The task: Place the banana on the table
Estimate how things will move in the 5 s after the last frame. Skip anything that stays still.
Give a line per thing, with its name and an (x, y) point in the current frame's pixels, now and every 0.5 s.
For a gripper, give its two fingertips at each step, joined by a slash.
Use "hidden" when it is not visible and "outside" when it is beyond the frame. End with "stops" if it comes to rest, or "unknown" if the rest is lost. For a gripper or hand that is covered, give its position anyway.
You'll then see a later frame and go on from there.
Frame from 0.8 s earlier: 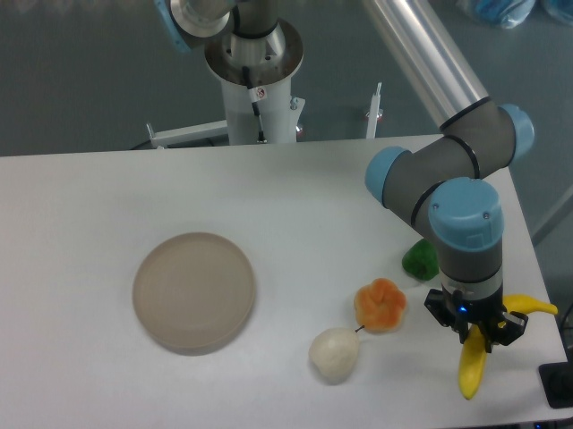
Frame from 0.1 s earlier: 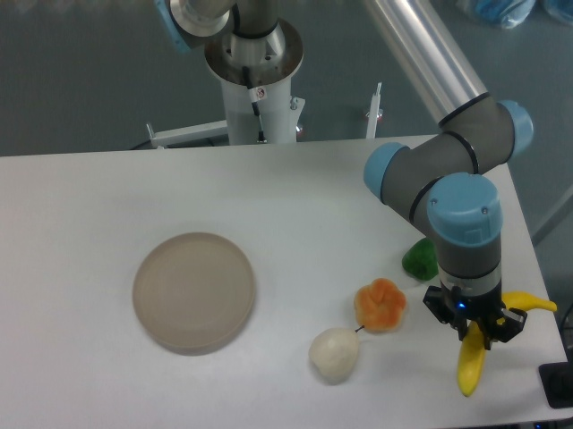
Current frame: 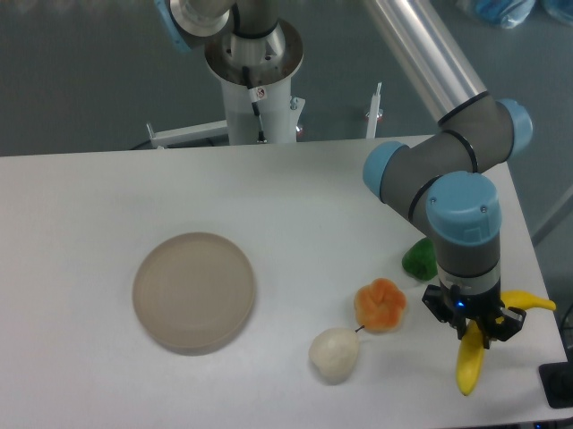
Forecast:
yellow banana: (489, 331) (475, 313) (444, 266) (407, 220) (374, 192) (343, 201) (317, 221) (311, 231) (308, 235) (306, 239) (304, 241)
gripper: (484, 342)/(468, 337) (471, 325)/(455, 321) (445, 286)/(429, 280) (398, 226)/(383, 220) (369, 195)/(358, 188) (333, 209)/(321, 204) (311, 236)/(299, 233) (305, 240)/(293, 236) (303, 245)/(291, 241) (300, 246)/(288, 242) (301, 250)/(286, 244)

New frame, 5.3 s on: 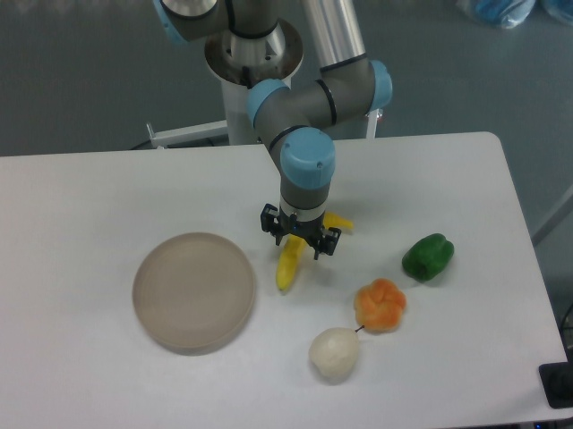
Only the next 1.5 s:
gripper: (319, 255)/(278, 240) (350, 261)/(303, 248) (437, 274)/(386, 257) (492, 290)/(440, 268)

